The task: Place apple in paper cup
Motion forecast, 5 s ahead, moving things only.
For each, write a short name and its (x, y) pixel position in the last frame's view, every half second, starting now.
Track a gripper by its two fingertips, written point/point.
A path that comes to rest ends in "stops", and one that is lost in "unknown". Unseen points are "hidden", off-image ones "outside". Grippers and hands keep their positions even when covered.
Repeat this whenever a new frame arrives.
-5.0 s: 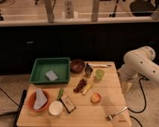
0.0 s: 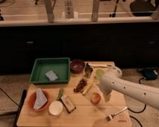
robot's right gripper: (107, 102)/(97, 87) (105, 102)/(96, 87) (105, 101)/(96, 87) (106, 102)/(96, 88) (105, 103)/(95, 88) (105, 103)/(95, 89) (105, 104)/(95, 90) stops

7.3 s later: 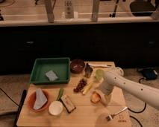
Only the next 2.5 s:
robot's right gripper: (107, 104)/(95, 91) (107, 104)/(95, 91) (106, 104)/(93, 92) (102, 103)/(94, 97) (98, 100)/(97, 100) (99, 97)/(98, 97)

